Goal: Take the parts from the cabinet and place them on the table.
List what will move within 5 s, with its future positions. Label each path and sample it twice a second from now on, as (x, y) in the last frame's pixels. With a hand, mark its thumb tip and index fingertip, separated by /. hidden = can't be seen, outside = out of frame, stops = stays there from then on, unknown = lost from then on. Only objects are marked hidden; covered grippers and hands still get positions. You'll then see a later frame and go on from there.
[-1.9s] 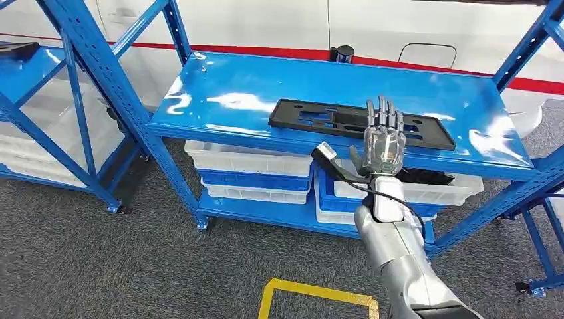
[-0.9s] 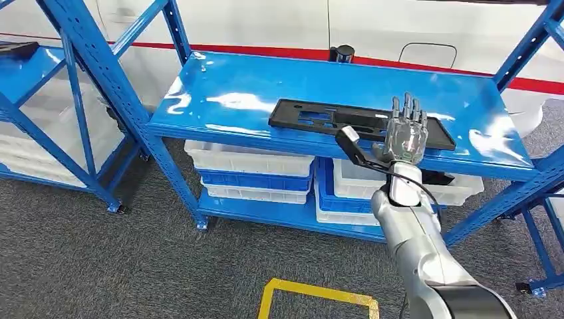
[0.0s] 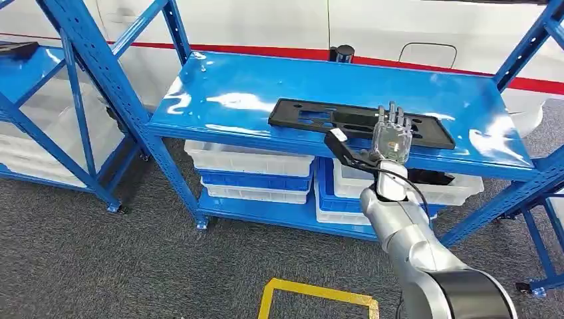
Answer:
right hand: (365, 152)/(381, 107) (358, 157)/(373, 114) (369, 151)/(385, 108) (375, 142)/(391, 98) (376, 139)/(392, 93) (373, 144)/(389, 100) (370, 148)/(386, 106) (373, 148)/(389, 106) stops

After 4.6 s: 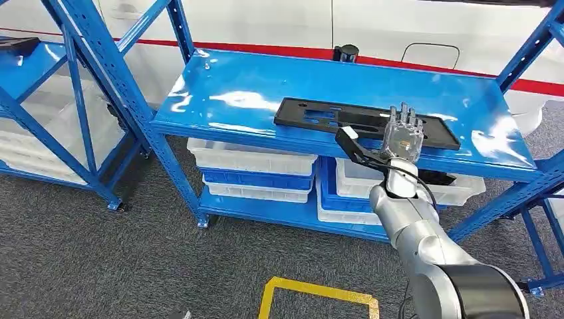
black plastic license plate holder: (368, 123) (368, 123) (361, 124) (354, 125) (357, 125) (360, 121) (361, 122) (362, 125) (366, 127) (373, 129) (379, 126)
right hand: (377, 148)/(393, 107) (375, 149)/(391, 108) (371, 151)/(386, 111) (373, 153)/(388, 113) (369, 150)/(384, 109) (375, 134)/(391, 90) (375, 137)/(391, 96) (376, 143)/(390, 108) (381, 143)/(390, 119) (387, 143)/(394, 126) (393, 138)/(401, 123)

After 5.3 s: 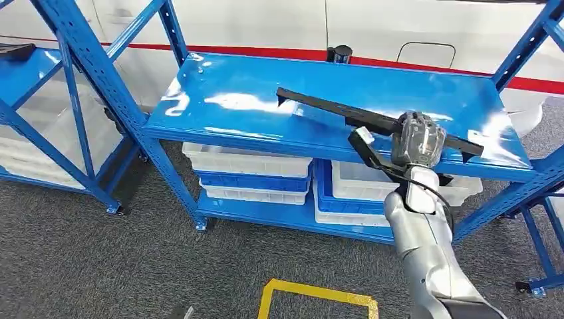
black plastic license plate holder: (380, 122) (369, 100) (353, 100) (344, 106) (334, 115) (325, 123) (321, 124) (324, 128) (324, 130) (317, 124) (311, 121)
right hand: (395, 130)/(403, 119) (394, 108)/(397, 96) (386, 115)/(389, 99) (377, 123)/(380, 106) (370, 131)/(373, 114) (364, 139)/(366, 122) (360, 141)/(362, 123) (367, 146)/(368, 128) (367, 150)/(368, 131) (361, 142)/(363, 124) (356, 139)/(358, 120)

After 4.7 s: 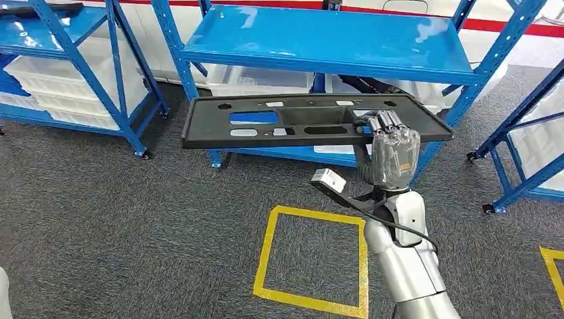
black plastic license plate holder: (313, 121) (309, 122) (308, 121) (317, 126) (360, 150) (370, 140) (369, 127) (357, 121) (349, 116) (336, 117) (335, 117)
right hand: (358, 138)/(360, 120) (355, 139)/(356, 121) (354, 138)/(356, 120) (364, 146)/(366, 128) (395, 169)/(399, 153) (402, 157)/(405, 141) (399, 143)/(401, 127) (386, 134)/(388, 118) (380, 130)/(382, 114) (368, 130)/(370, 114) (366, 129)/(369, 114)

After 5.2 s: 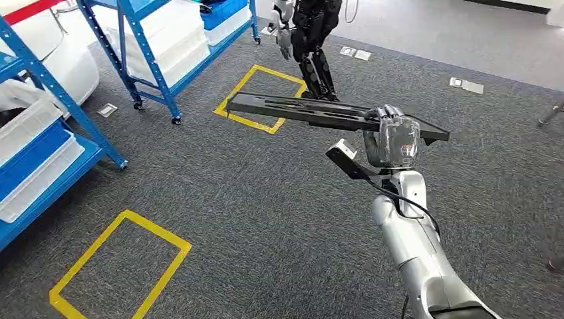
black plastic license plate holder: (336, 117) (340, 121) (338, 122) (322, 120) (297, 118) (283, 114) (280, 110) (294, 114) (313, 115) (354, 103) (388, 90)
right hand: (367, 129)/(369, 114) (370, 133)/(373, 117) (368, 134)/(371, 118) (355, 132)/(355, 116) (334, 133)/(335, 117) (322, 130)/(323, 114) (320, 126)/(320, 108) (331, 128)/(331, 111) (346, 127)/(347, 110) (378, 113)/(380, 97) (405, 97)/(409, 82)

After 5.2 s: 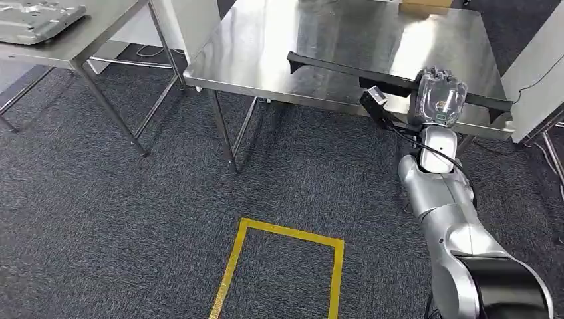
black plastic license plate holder: (399, 85) (395, 85) (391, 85) (388, 91) (382, 103) (367, 99) (359, 89) (350, 96) (337, 113) (323, 131) (316, 143)
right hand: (414, 90)/(420, 75) (412, 90)/(416, 75) (408, 91)/(413, 75) (405, 98)/(410, 82) (398, 108)/(403, 93) (384, 103)/(389, 89) (378, 93)/(383, 79) (369, 99)/(374, 84) (359, 102)/(363, 85) (350, 100)/(354, 79) (345, 99)/(348, 76)

